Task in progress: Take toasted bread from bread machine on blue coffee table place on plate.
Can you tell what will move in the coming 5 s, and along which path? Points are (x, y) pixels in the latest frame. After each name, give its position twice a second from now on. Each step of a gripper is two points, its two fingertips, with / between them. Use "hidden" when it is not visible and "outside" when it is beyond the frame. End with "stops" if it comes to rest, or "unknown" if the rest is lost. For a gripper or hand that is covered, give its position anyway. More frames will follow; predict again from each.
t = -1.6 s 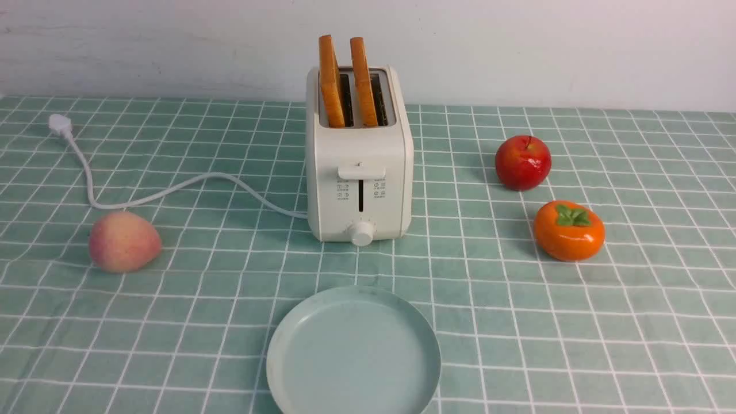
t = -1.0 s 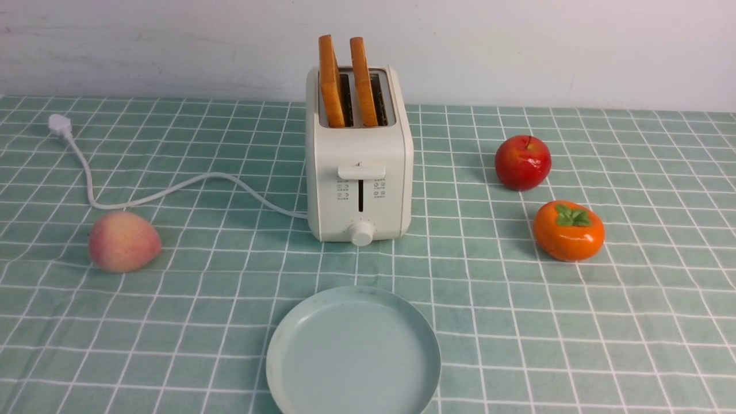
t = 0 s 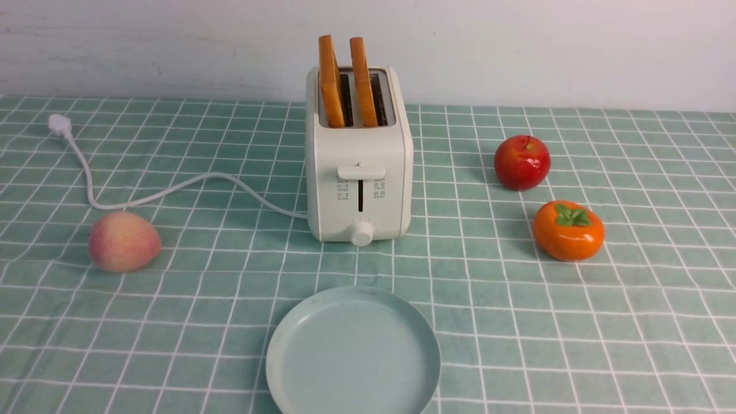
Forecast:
toasted bread slice: (332, 92) (332, 92) (332, 92) (332, 92) (332, 92) (328, 123) (330, 208) (345, 352) (323, 354) stops
robot's left gripper: outside outside (185, 148)/(185, 148) (298, 63)/(316, 60) (310, 97)/(344, 91) outside (302, 225)/(310, 223) (319, 321)/(330, 319) (237, 296)/(275, 296) (142, 206)/(142, 206) outside
robot's right gripper: outside outside outside outside outside outside outside outside outside (689, 105)/(704, 109) (427, 77)/(463, 70)

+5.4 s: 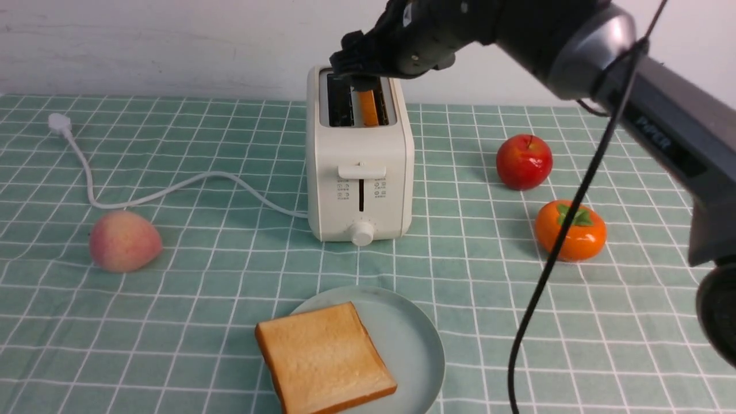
toasted bread slice: (365, 92) (373, 84) (554, 0) (389, 300) (361, 356) (365, 350) (370, 345) stops
robot's right gripper: (352, 77)/(400, 62) (375, 72)/(381, 70) outside (383, 246)/(390, 243) (350, 277)/(357, 278) (376, 290)/(399, 287) (467, 153)/(497, 144) outside outside outside outside

